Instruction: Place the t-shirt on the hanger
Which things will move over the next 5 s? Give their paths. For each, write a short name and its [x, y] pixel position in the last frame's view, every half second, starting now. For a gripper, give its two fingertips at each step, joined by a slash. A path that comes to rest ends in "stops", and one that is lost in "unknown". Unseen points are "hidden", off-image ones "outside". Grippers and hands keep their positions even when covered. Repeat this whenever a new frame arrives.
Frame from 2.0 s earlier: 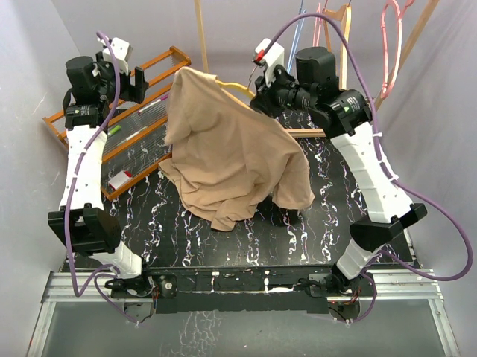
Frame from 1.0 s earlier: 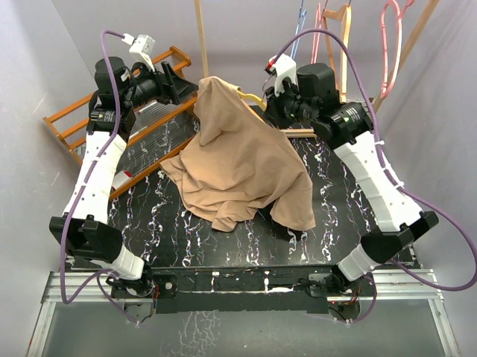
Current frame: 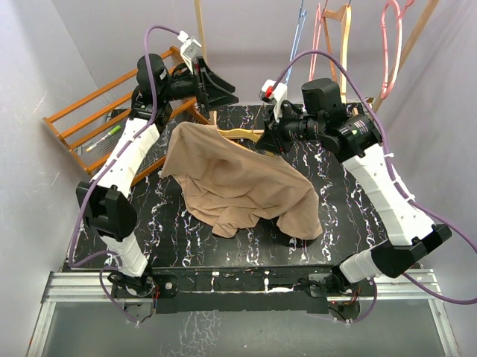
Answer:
tan t-shirt: [240, 178] [241, 181] [242, 184] [242, 184] [242, 184] [243, 185] stops
robot's left gripper: [235, 89]/[239, 98] [258, 96]/[259, 109] [258, 103]/[257, 115] [262, 104]/[260, 116] [266, 105]/[263, 117] [266, 106]/[265, 107] [259, 105]/[259, 112] [248, 107]/[247, 118] [259, 117]/[258, 126] [265, 120]/[265, 121] [260, 115]/[261, 116]

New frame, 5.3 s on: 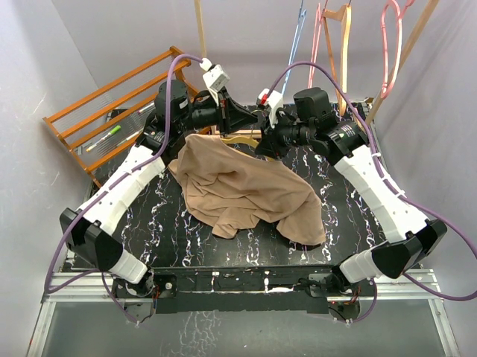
tan t-shirt: [245, 187] [246, 190] [246, 193] [248, 196] [251, 198] [246, 197] [239, 195] [236, 196] stops
yellow hanger: [247, 152] [246, 155] [246, 158] [246, 160] [247, 162] [245, 161] [242, 160] [240, 164] [239, 171] [237, 176] [239, 170]
robot's left gripper: [257, 117]/[257, 118] [241, 115]/[249, 134] [232, 128]/[232, 152] [232, 141]/[230, 166] [232, 155]/[231, 164] [230, 151]/[229, 161] [225, 142]/[226, 152] [224, 147]/[225, 156] [224, 152]/[224, 161] [223, 158]/[222, 167] [225, 152]/[225, 161]
robot's right gripper: [254, 150]/[256, 149] [255, 155]/[257, 153] [256, 157]/[257, 155] [258, 159]/[259, 157] [259, 161]/[260, 159] [258, 160]/[259, 157] [256, 162]/[260, 153] [257, 161]/[267, 144] [260, 165]/[270, 142] [259, 169]/[266, 143] [258, 176]/[263, 149]

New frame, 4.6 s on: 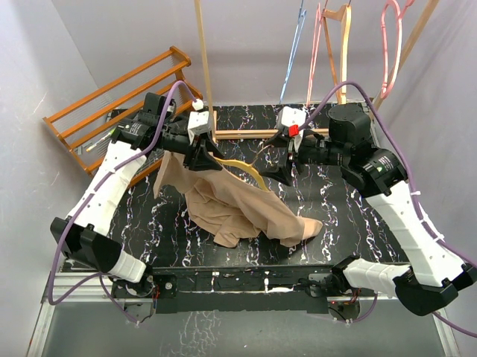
tan t-shirt: [233, 201] [235, 197] [235, 196] [235, 196] [234, 197] [229, 186] [224, 169] [217, 145] [213, 132] [215, 153] [215, 164]
yellow hanger: [236, 177] [239, 168] [241, 162] [241, 163] [240, 165] [237, 145] [233, 114] [226, 77] [222, 64] [222, 131] [222, 163]
robot's left gripper: [224, 158]/[223, 167] [225, 150]/[226, 158] [225, 145]/[226, 154] [224, 145]/[225, 154] [222, 148]/[223, 157] [220, 141]/[222, 150] [206, 104]/[213, 111] [193, 80]/[202, 86] [190, 49]/[201, 53] [190, 30]/[192, 30] [210, 154]/[215, 160]
robot's right gripper: [258, 171]/[264, 144] [259, 177]/[263, 150] [266, 158]/[279, 133] [263, 149]/[279, 127] [267, 138]/[285, 118] [268, 137]/[285, 119] [278, 137]/[298, 117] [285, 140]/[306, 121] [284, 144]/[305, 126] [283, 149]/[303, 131] [285, 157]/[305, 139]

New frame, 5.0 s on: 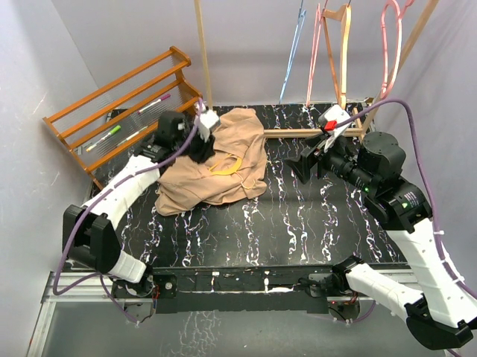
tan t-shirt: [215, 164] [215, 164] [215, 164] [215, 164] [217, 165] [218, 166] [218, 167] [217, 167] [218, 162] [218, 155] [217, 149]
yellow hanger: [222, 163] [222, 163] [222, 163] [222, 163] [223, 163] [224, 163] [225, 157] [224, 149] [222, 135] [220, 118] [218, 103]
robot's left gripper: [211, 147]/[216, 152] [215, 162]/[219, 167] [226, 166]/[229, 171] [228, 167]/[233, 174] [228, 170]/[233, 177] [230, 171]/[232, 175] [231, 161]/[233, 165] [232, 157]/[235, 160] [222, 141]/[225, 143] [226, 122]/[230, 123] [223, 99]/[227, 98]
robot's right gripper: [285, 157]/[305, 139] [282, 163]/[301, 147] [285, 163]/[305, 147] [286, 164]/[306, 147] [289, 164]/[310, 147] [289, 165]/[310, 149] [286, 166]/[306, 151] [279, 165]/[299, 154] [282, 160]/[303, 152] [279, 163]/[300, 156] [243, 143]/[268, 136]

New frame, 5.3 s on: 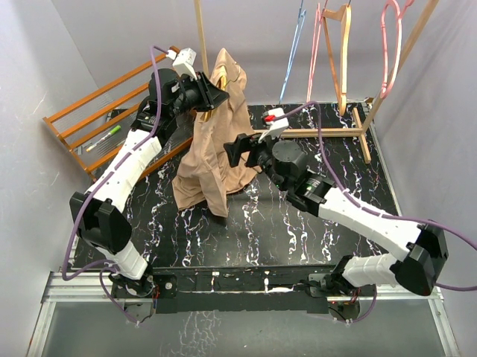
tan t-shirt: [216, 145] [217, 144] [217, 144] [218, 144] [222, 155] [227, 152] [234, 136] [239, 121] [236, 117] [235, 112] [234, 112]
yellow hanger: [217, 93] [217, 92] [217, 91] [220, 89] [231, 96] [240, 85] [238, 56] [240, 35] [235, 31] [234, 28] [233, 33]
robot's left gripper: [224, 94]/[228, 94] [224, 92]/[228, 91] [224, 91]/[228, 90] [220, 87]/[234, 87] [211, 78]/[230, 84] [192, 70]/[215, 78] [179, 71]/[204, 79] [178, 77]/[203, 86] [182, 87]/[206, 95] [182, 91]/[206, 100] [184, 95]/[207, 104]
robot's right gripper: [225, 143]/[251, 137] [205, 141]/[231, 135] [196, 136]/[219, 132] [219, 135]/[222, 134] [235, 137]/[238, 136] [249, 124]/[252, 123] [244, 96]/[247, 95] [246, 79]/[249, 78] [242, 75]/[245, 75] [241, 70]/[244, 69] [241, 70]/[244, 69]

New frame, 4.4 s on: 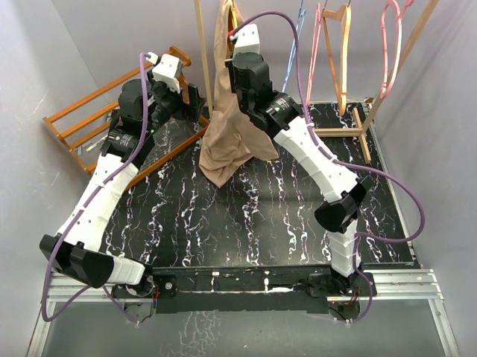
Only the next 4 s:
yellow hanger: [234, 27] [233, 33] [232, 39] [234, 43] [236, 46] [241, 49] [242, 49] [238, 49] [236, 49]
robot's left gripper: [182, 90]/[206, 98] [184, 94]/[207, 103] [187, 106]/[209, 115] [189, 114]/[210, 123] [189, 116]/[210, 125] [189, 120]/[210, 129] [197, 135]/[213, 149] [204, 175]/[214, 192] [221, 175]/[223, 176]
robot's right gripper: [241, 69]/[244, 69] [242, 69]/[245, 69] [228, 89]/[251, 85] [249, 101]/[279, 96] [258, 134]/[263, 132] [288, 126]/[290, 126] [281, 125]/[311, 121] [300, 122]/[336, 121] [309, 127]/[346, 128]

